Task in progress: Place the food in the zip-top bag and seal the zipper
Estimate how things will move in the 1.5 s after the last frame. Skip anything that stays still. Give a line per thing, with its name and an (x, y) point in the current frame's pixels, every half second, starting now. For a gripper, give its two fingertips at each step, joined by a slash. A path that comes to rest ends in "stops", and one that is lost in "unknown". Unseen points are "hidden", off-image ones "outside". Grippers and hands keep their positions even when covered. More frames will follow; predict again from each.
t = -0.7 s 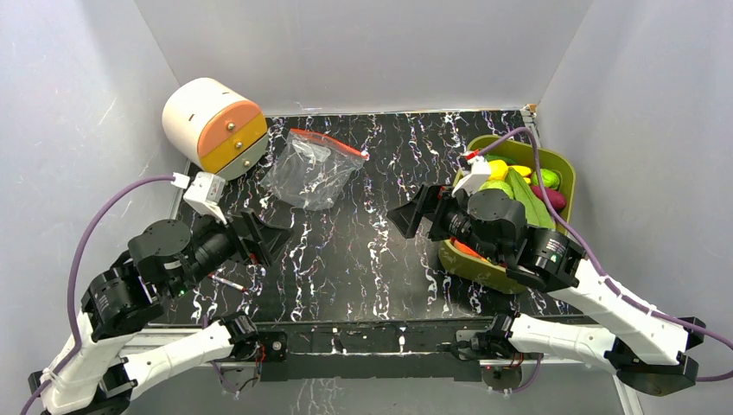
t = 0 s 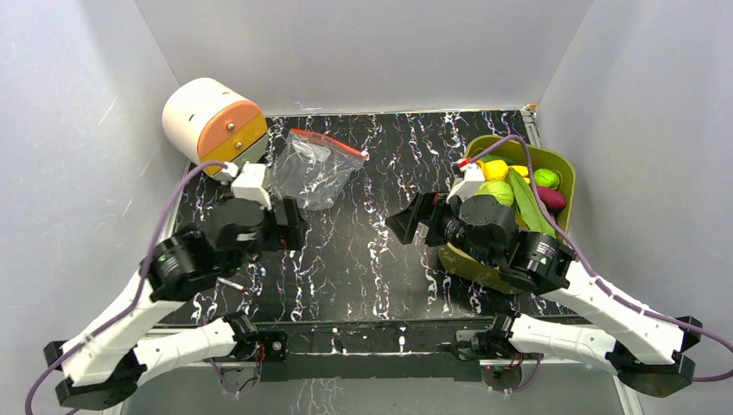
robot's left gripper: (271, 220)/(306, 223) (276, 228)/(302, 227) (297, 207)/(323, 209) (312, 193)/(330, 199)

